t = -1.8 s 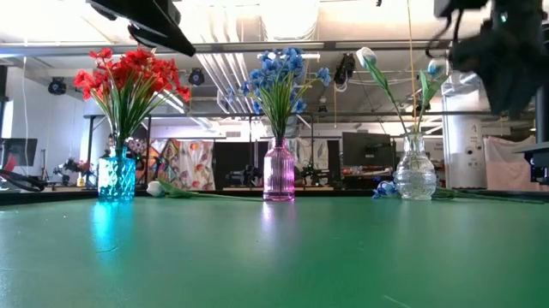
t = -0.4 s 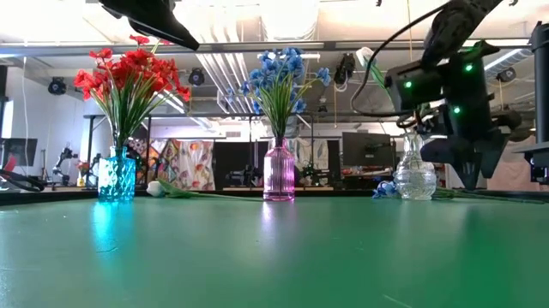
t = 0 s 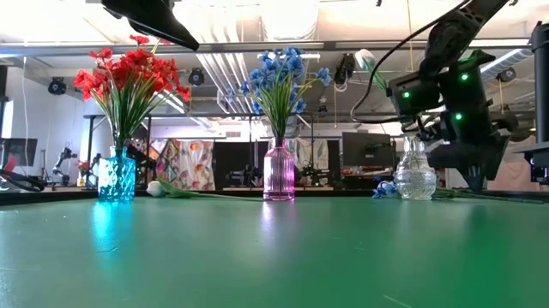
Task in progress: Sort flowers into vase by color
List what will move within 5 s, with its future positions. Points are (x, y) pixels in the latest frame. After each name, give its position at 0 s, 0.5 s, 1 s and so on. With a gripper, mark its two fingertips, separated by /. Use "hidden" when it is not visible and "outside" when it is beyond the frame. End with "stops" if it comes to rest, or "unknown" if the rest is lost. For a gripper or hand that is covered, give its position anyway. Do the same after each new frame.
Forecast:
blue flower bunch: (444, 192) (444, 192) (444, 192) (447, 190) (449, 189) (467, 187) (479, 188) (479, 188) (479, 188) (475, 188) (464, 182)
robot's left gripper: (196, 46)/(187, 38) (196, 46)/(188, 39) (196, 46)/(188, 39) (196, 46)/(188, 39) (196, 46)/(188, 39) (196, 46)/(189, 38) (196, 46)/(189, 38) (198, 43)/(191, 34) (185, 48)/(172, 36) (186, 57)/(174, 47) (187, 69)/(174, 62)
robot's right gripper: (482, 192)/(494, 181) (484, 203)/(495, 193) (487, 203)/(493, 198) (497, 202)/(497, 202) (515, 184)/(515, 184) (541, 174)/(541, 174) outside (486, 187)/(506, 180) (497, 213)/(519, 206) (482, 215)/(497, 212) (489, 212)/(491, 212)

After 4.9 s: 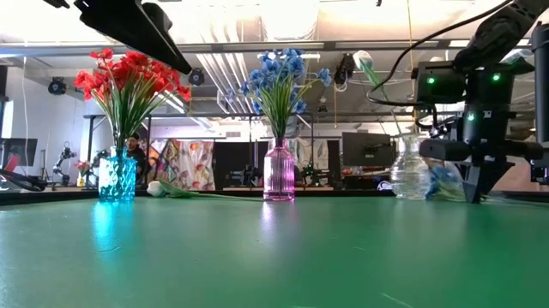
blue flower bunch: (468, 187) (447, 161) (425, 136) (403, 111) hidden hidden (243, 33) (242, 36) (240, 36) (269, 38) (309, 43)
clear glass vase with white tulips: (410, 169) (405, 169) (401, 169) (396, 169) stops
robot's left gripper: (187, 69)/(174, 62) (188, 70)/(174, 64) (191, 66)/(178, 59) (218, 14)/outside outside outside outside (260, 23)/(260, 23) (254, 43)/(254, 43) (257, 62)/(264, 54) (244, 88)/(249, 84)
robot's right gripper: (488, 214)/(490, 213) (530, 189)/(531, 189) (539, 167)/(541, 168) (459, 103)/(459, 105) outside outside outside outside (231, 2)/(234, 10) (265, 31)/(265, 32) (294, 46)/(294, 47)

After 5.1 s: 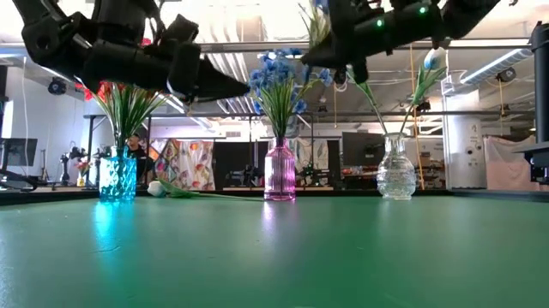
robot's left gripper: (243, 91)/(248, 88) (247, 123)/(256, 124) (265, 137)/(277, 139) (269, 137)/(281, 137) (265, 142)/(282, 143) (270, 155)/(288, 157) (274, 161)/(294, 163) stops
robot's right gripper: (301, 59)/(301, 60) (310, 72)/(310, 72) (311, 74)/(311, 74) (310, 74)/(311, 74) (310, 74)/(311, 74) (310, 74)/(311, 74) (310, 74)/(311, 75) (310, 74)/(311, 75) (310, 72)/(311, 72) (307, 65)/(308, 66) (298, 74)/(299, 74)

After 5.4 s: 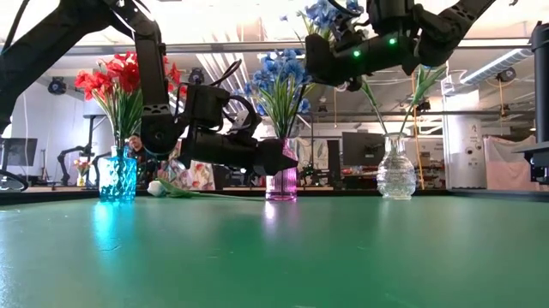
blue flower bunch: (314, 50) (312, 50) (310, 51) (308, 51) (308, 51) (310, 50) (307, 51) (305, 52) (295, 59) (282, 71) (280, 78)
robot's right gripper: (298, 78)/(298, 78) (295, 77)/(296, 77) (293, 75)/(293, 75) (293, 79)/(294, 79) (295, 81)/(295, 81) (296, 77)/(297, 77) (293, 73)/(294, 73) (291, 77)/(291, 78) (288, 79)/(289, 79) (270, 103)/(270, 103) (271, 108)/(271, 108)

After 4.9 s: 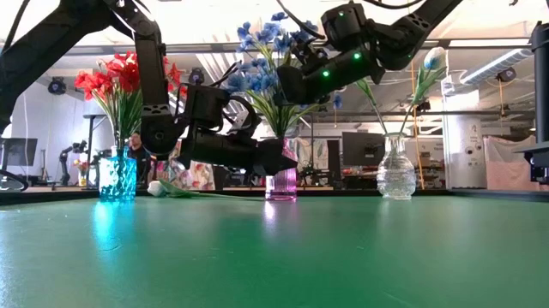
blue flower bunch: (280, 77) (282, 83) (282, 85) (280, 84) (280, 87) (280, 93) stops
robot's right gripper: (270, 107)/(270, 107) (277, 116)/(277, 116) (277, 114)/(281, 114) (280, 95)/(286, 96) (283, 96)/(283, 96) (285, 107)/(285, 107) (287, 112)/(287, 112) (287, 112)/(288, 112) (288, 100)/(296, 102) (291, 99)/(299, 101) (294, 104)/(302, 105)

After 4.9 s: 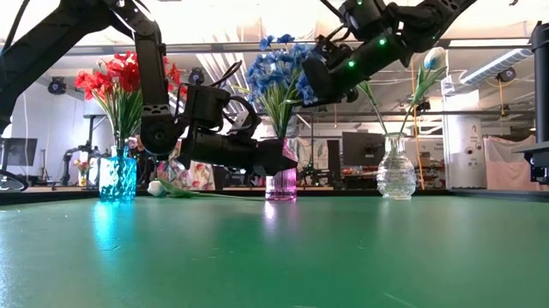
robot's left gripper: (278, 162)/(292, 164) (278, 162)/(293, 163) (276, 153)/(292, 151) (261, 153)/(275, 152) (235, 178)/(245, 182) (235, 184)/(239, 195) (236, 182)/(239, 198) (240, 181)/(240, 198) (238, 181)/(241, 195) (241, 179)/(241, 192) (228, 158)/(221, 169)
robot's right gripper: (294, 104)/(302, 106) (300, 96)/(308, 98) (305, 86)/(312, 89) (308, 88)/(316, 92) (320, 81)/(327, 86) (320, 67)/(326, 75) (323, 70)/(328, 78) (334, 79)/(339, 86) (359, 101)/(364, 107) (381, 117)/(387, 124) (346, 120)/(349, 128)

